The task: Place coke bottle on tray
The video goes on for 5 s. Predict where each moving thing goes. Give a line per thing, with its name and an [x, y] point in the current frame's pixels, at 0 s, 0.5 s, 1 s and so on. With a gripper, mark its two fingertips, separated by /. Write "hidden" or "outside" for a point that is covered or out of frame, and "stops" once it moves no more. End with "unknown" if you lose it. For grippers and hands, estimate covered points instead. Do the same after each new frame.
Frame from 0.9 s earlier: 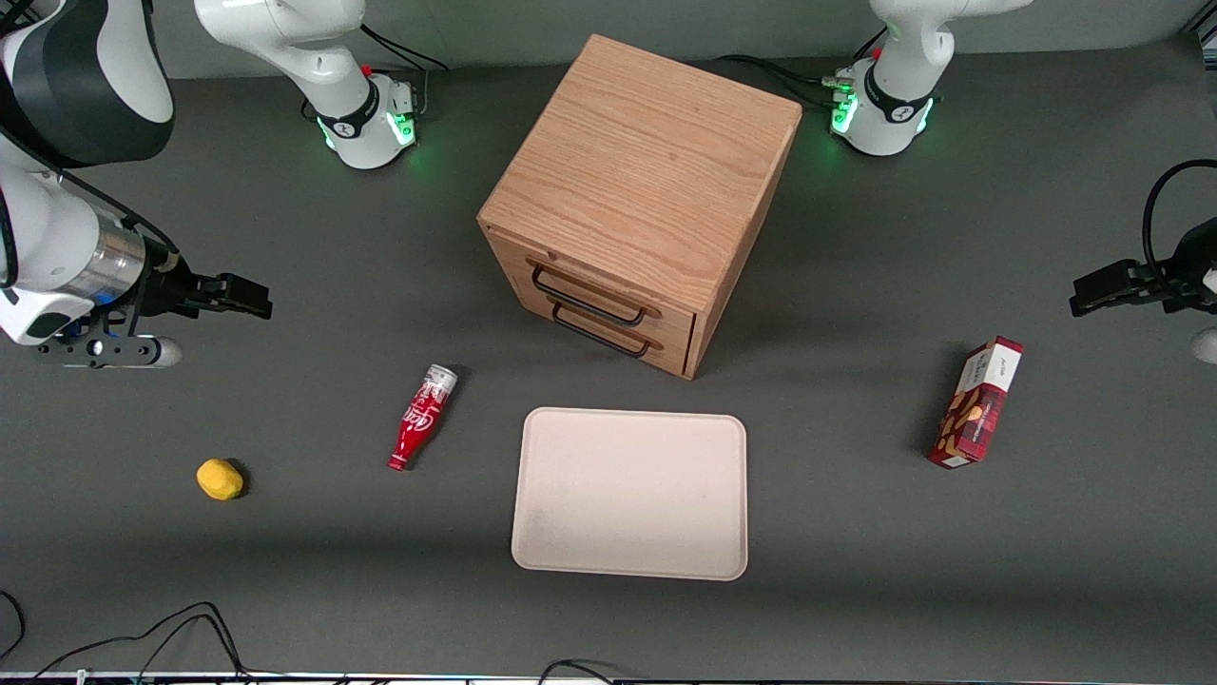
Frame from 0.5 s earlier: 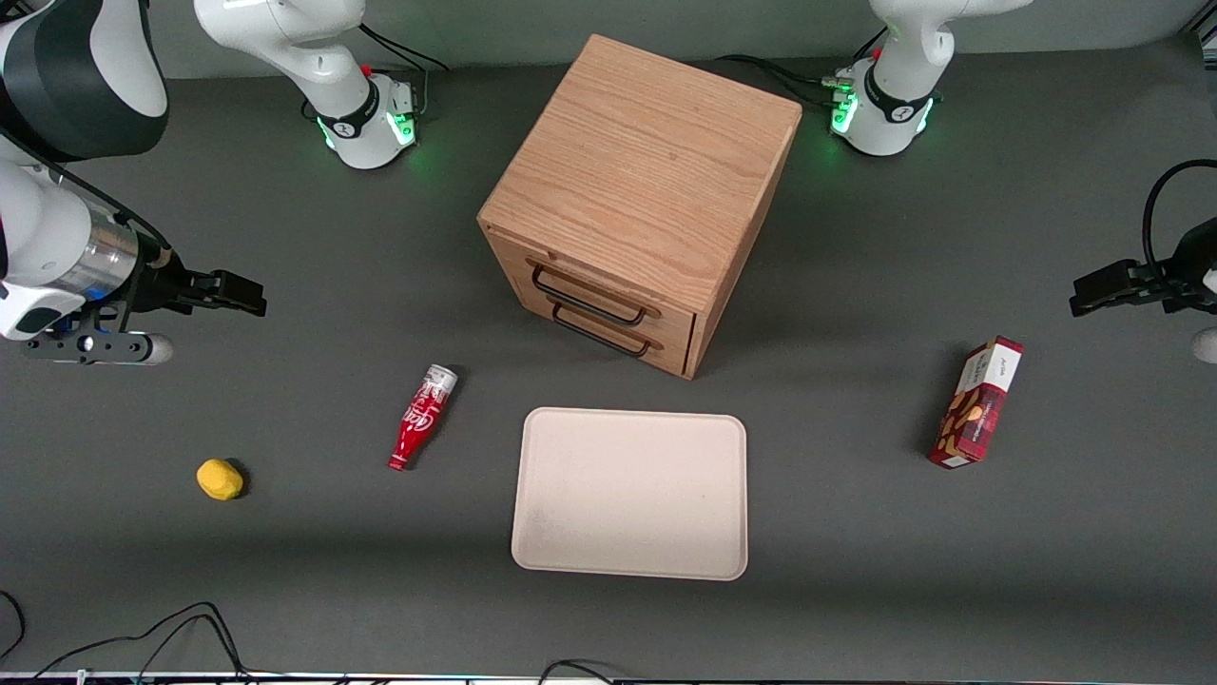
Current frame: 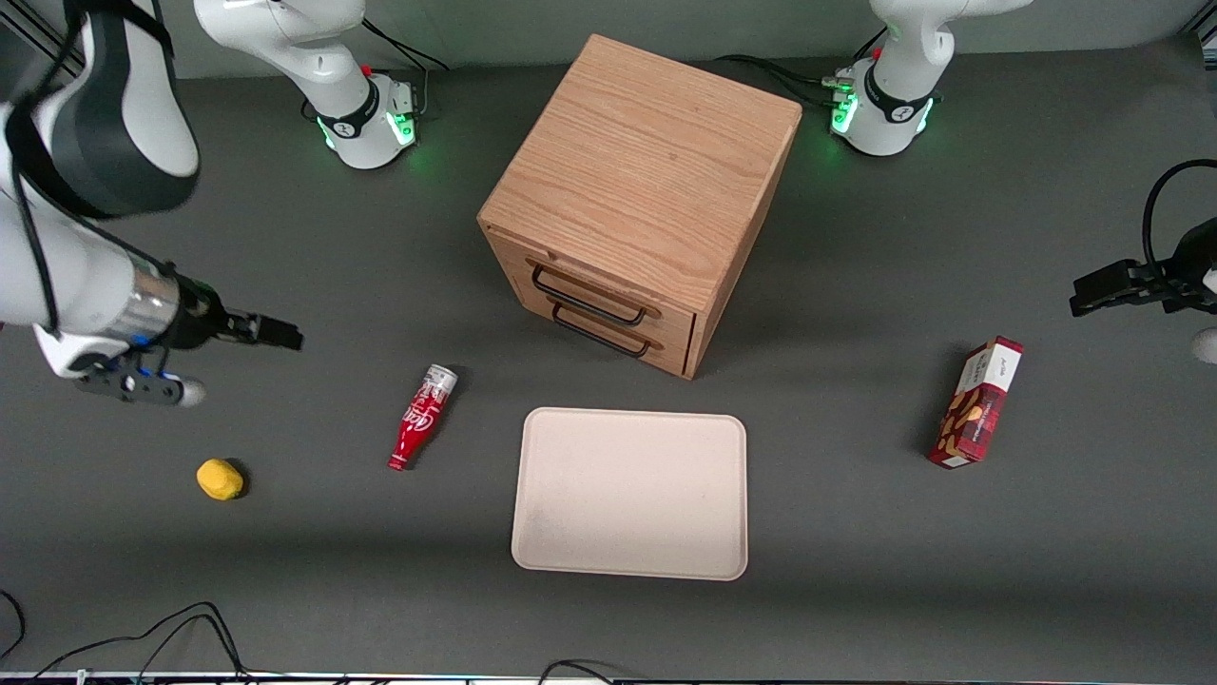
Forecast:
red coke bottle: [424, 415] [424, 415] [424, 415] [424, 415] [419, 413] [400, 405] [384, 408] [372, 431] [377, 455] [492, 484] [533, 489]
gripper: [238, 333]/[297, 342] [350, 388]/[396, 409] [388, 406]/[426, 433] [405, 402]/[441, 428] [415, 403]/[444, 423] [418, 407]/[439, 421] [336, 362]/[365, 379] [248, 338]/[283, 354] [380, 447]/[414, 459] [496, 480]/[527, 489] [529, 478]/[558, 483]

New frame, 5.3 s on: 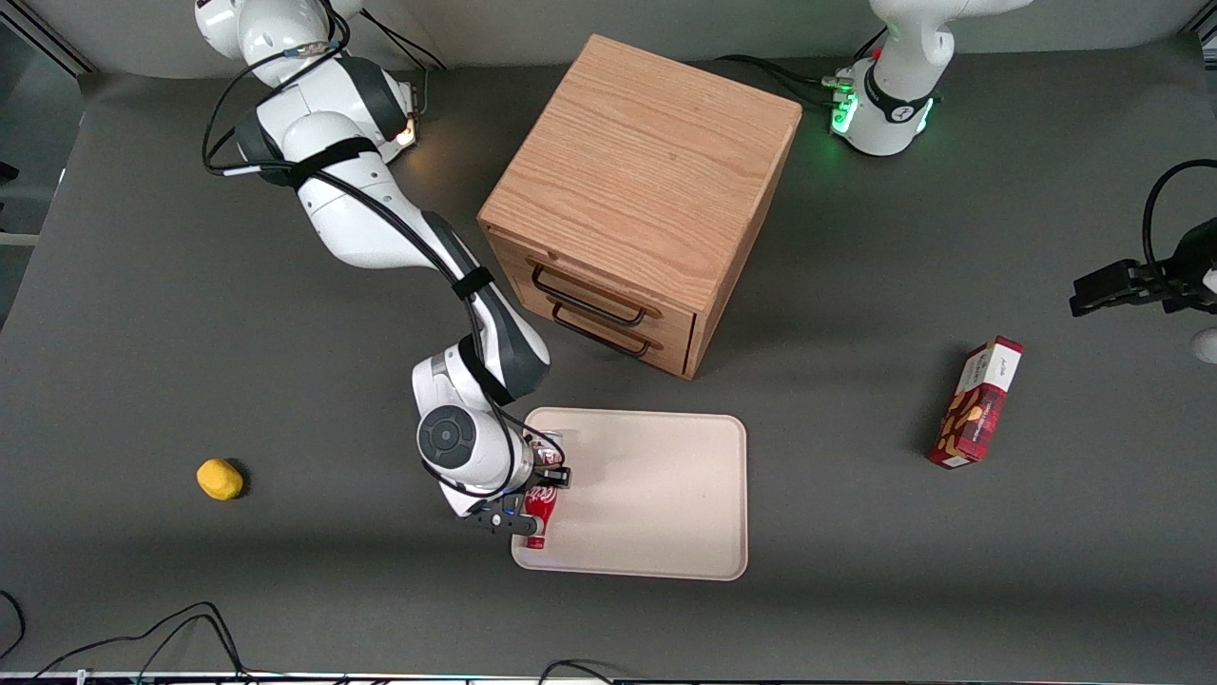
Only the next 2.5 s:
gripper: [530, 479]/[561, 483] [520, 478]/[568, 484] [505, 473]/[557, 480] [409, 441]/[465, 453] [288, 355]/[348, 364] [182, 276]/[249, 279]

